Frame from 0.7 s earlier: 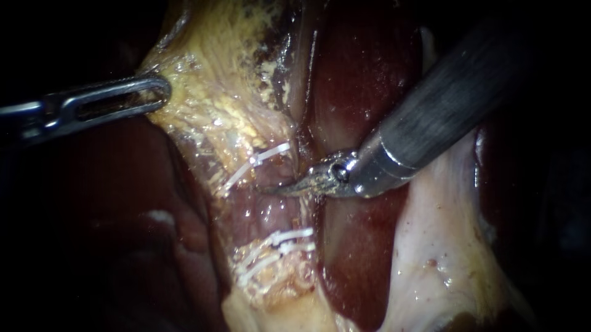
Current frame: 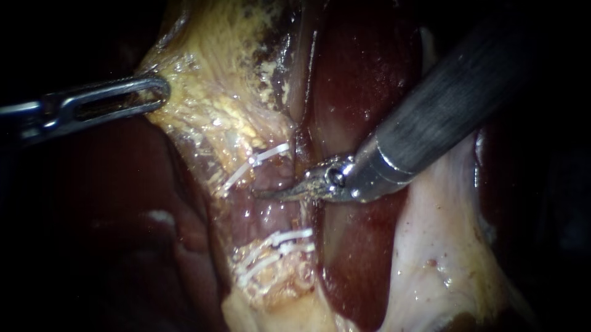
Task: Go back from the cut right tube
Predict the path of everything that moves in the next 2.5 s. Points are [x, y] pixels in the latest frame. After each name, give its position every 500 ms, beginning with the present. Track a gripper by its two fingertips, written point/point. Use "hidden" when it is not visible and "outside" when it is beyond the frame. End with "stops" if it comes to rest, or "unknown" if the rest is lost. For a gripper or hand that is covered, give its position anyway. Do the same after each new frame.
yellowish gallbladder: [227, 81] [227, 81] [227, 81] [227, 81] [232, 81] [258, 83]
left gripper: [169, 85]/[170, 93] [169, 85]/[170, 93] [168, 84]/[169, 93] [167, 83]/[168, 92] [178, 84]/[179, 92] [227, 90]/[227, 99]
right gripper: [258, 193]/[253, 194] [266, 191]/[255, 209] [286, 191]/[284, 222] [327, 173]/[336, 217] [359, 151]/[369, 199] [356, 155]/[368, 204]

